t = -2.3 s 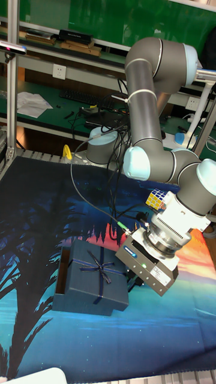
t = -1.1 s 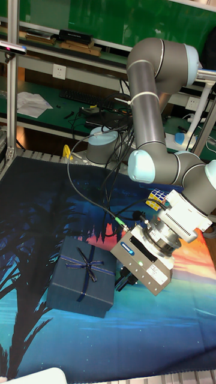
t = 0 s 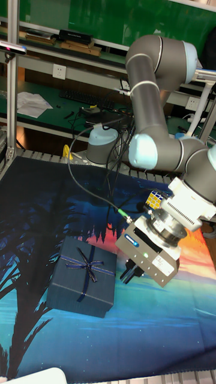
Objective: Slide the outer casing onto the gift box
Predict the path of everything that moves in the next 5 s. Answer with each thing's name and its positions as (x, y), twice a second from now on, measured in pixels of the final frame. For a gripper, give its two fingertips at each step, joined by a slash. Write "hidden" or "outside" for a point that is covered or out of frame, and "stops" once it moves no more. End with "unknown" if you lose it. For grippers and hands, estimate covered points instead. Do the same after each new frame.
robot gripper: (121, 280)/(126, 283) (115, 270)/(119, 273) (102, 266)/(106, 269) (85, 265)/(89, 268) (79, 264)/(84, 267) (85, 263)/(89, 266) (90, 262)/(94, 265) (95, 262)/(99, 264) (98, 262)/(103, 265) (103, 265)/(107, 268) (108, 256)/(113, 258)

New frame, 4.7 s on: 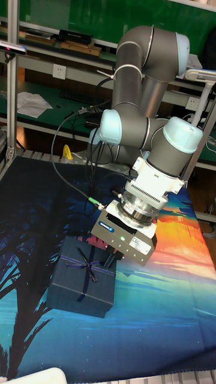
robot gripper: (104, 266)/(108, 268) (111, 249)/(116, 252) (114, 236)/(119, 239) (99, 240)/(104, 243) (88, 244)/(92, 247) (90, 251)/(94, 253) (89, 251)/(93, 254) (85, 248)/(90, 250) (82, 247)/(86, 250) (76, 250)/(80, 253) (71, 253)/(75, 255)

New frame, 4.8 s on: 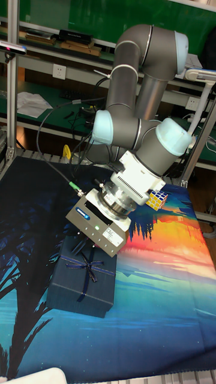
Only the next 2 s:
robot gripper: (72, 252)/(76, 255) (70, 253)/(74, 256) (76, 253)/(81, 256) (94, 250)/(100, 253) (112, 247)/(120, 250)

